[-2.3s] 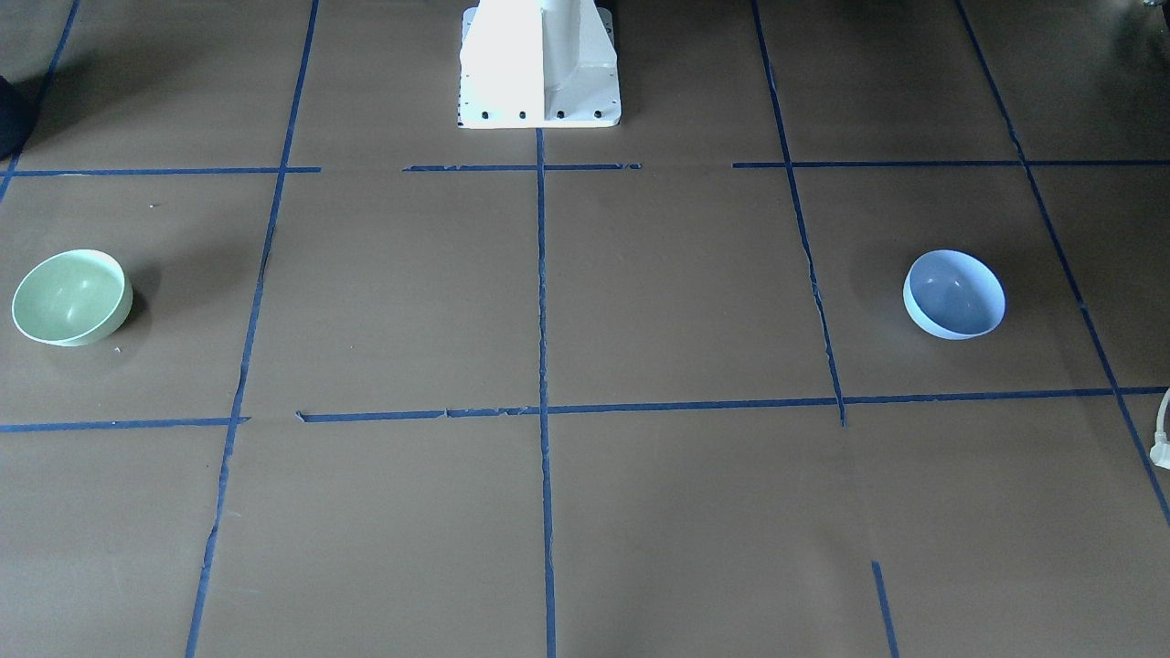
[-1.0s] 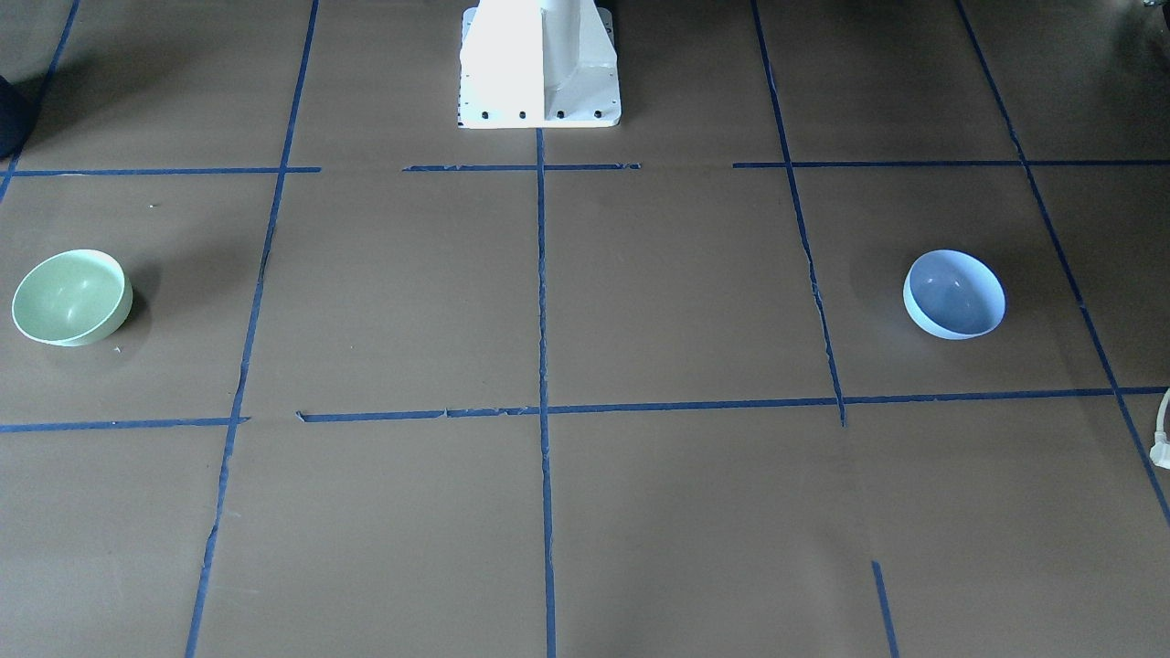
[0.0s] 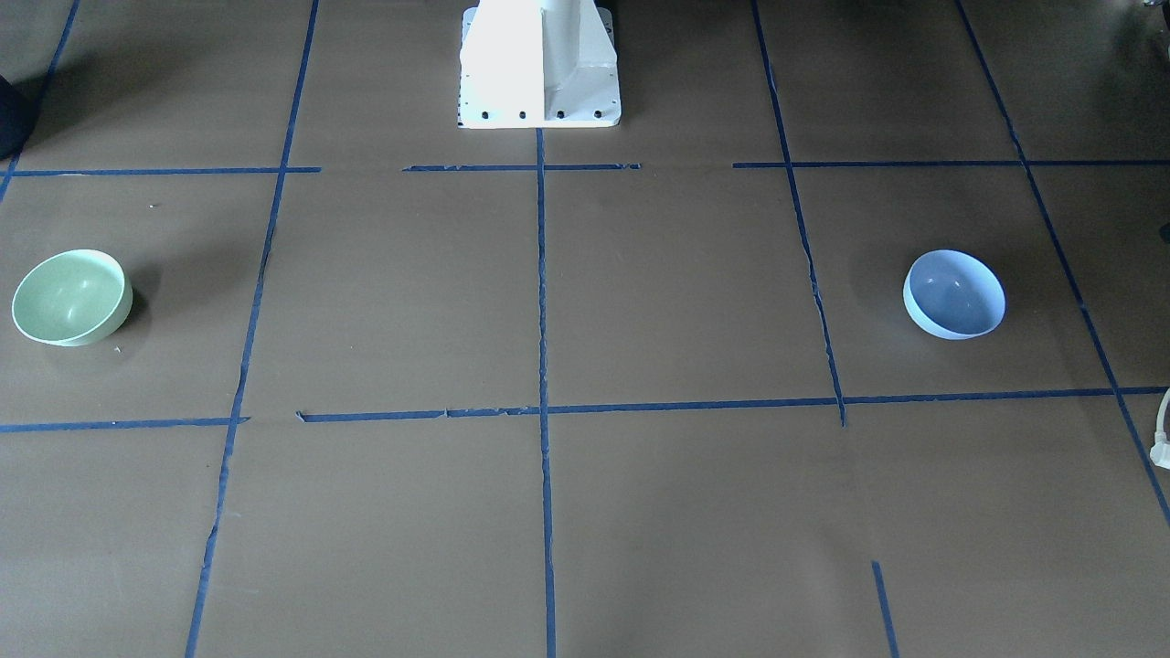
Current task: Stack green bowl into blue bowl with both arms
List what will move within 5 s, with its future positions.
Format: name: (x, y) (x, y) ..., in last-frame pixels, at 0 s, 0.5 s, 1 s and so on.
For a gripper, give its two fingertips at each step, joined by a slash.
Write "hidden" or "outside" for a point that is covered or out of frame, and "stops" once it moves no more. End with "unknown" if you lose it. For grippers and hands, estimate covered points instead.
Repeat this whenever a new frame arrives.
blue bowl: (954, 294) (954, 294) (954, 294) (924, 291) (894, 287) (850, 285) (696, 296) (555, 307) stops
robot's left gripper: outside/(1163, 239) (1096, 269)/(1044, 273) (1021, 278)/(968, 283) (1004, 282)/(962, 286) (961, 270)/(958, 270) (881, 278)/(878, 279) (696, 291)/(693, 291) (597, 295)/(594, 295) (596, 287)/(571, 293) (635, 281)/(576, 296) (719, 239)/(654, 255)

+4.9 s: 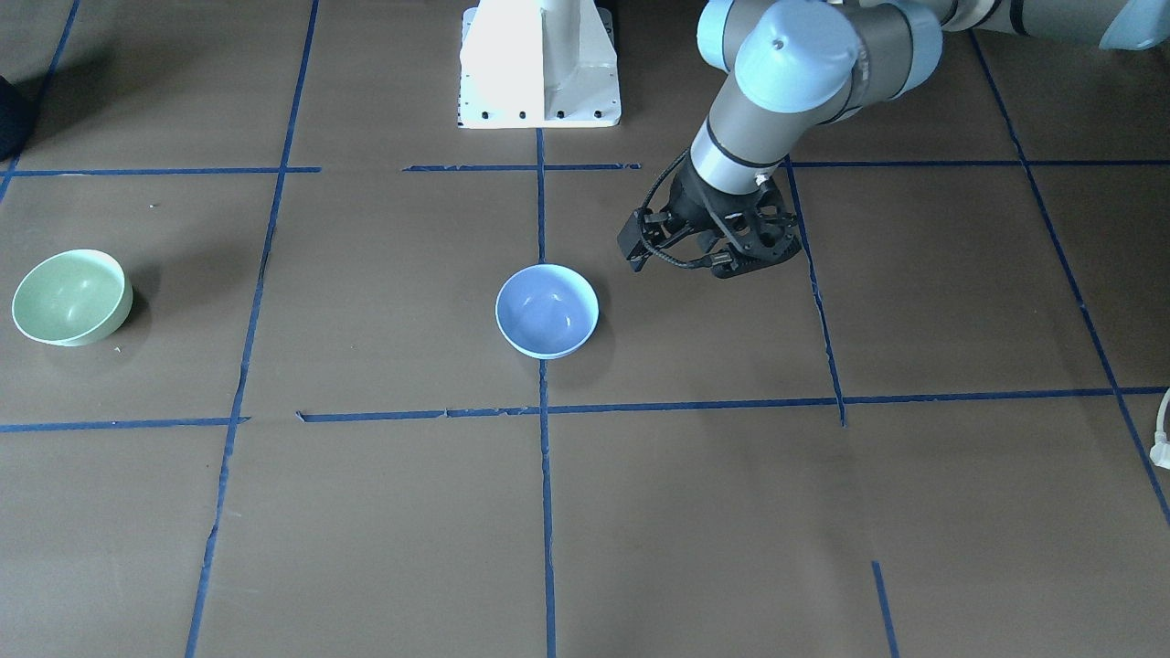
green bowl: (71, 298) (71, 298) (71, 298) (71, 298) (71, 298) (76, 300) (87, 305) (109, 309) (252, 309) (394, 309) (511, 306)
robot's left gripper: (698, 249)/(634, 265) (783, 210)/(716, 224) (803, 203)/(735, 217) (818, 208)/(750, 220) (822, 209)/(753, 222) (821, 209)/(753, 221) (821, 209)/(753, 222) (833, 213)/(764, 225) (935, 256)/(859, 259) (1104, 280)/(1022, 266) outside/(1096, 258)
robot's right gripper: outside outside (37, 293)/outside (71, 305)/(21, 307) (74, 302)/(30, 304) (57, 302)/(34, 303) (48, 303)/(46, 303) (82, 322)/(80, 323) (194, 354)/(192, 355) (370, 352)/(367, 352) (479, 314)/(477, 315)

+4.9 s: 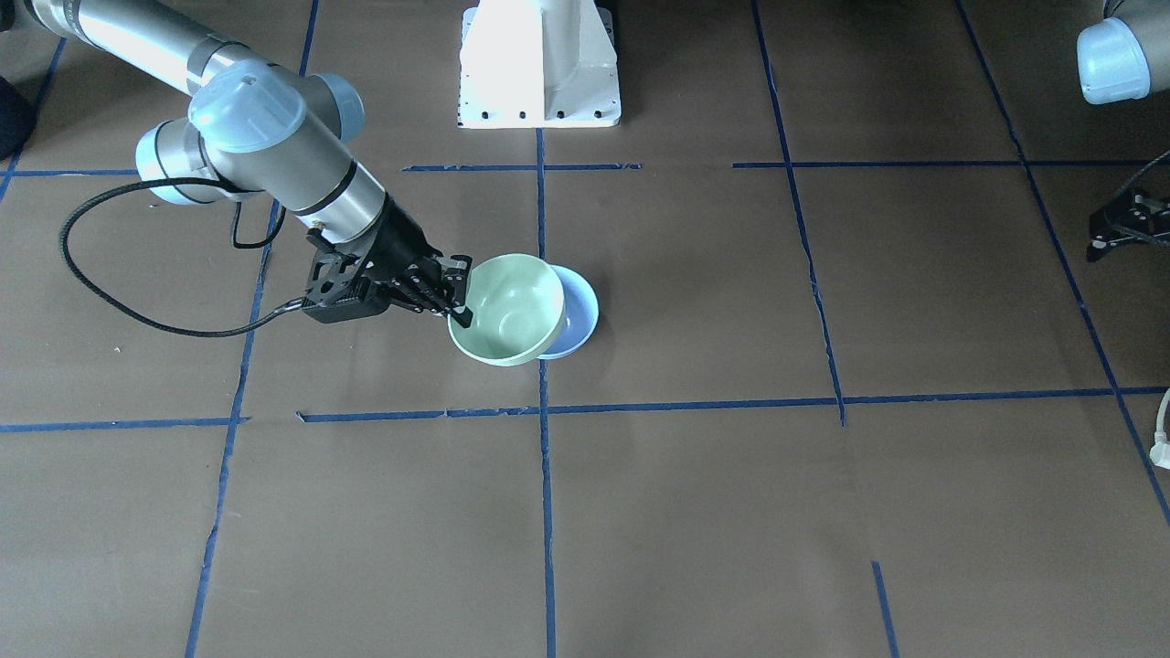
green bowl: (506, 309) (527, 295) (548, 282) (548, 291) (547, 300) stops
robot's left gripper: outside/(1090, 257) outside/(1116, 262) outside/(1127, 263) outside/(1132, 263) outside/(1134, 263) outside/(1163, 262) outside outside outside stops
robot's right gripper: (465, 322)/(463, 322) (501, 300)/(499, 301) (510, 293)/(507, 293) (520, 291)/(495, 295) (516, 287)/(455, 296) (406, 310)/(335, 320) (175, 333)/(95, 353) outside outside outside outside

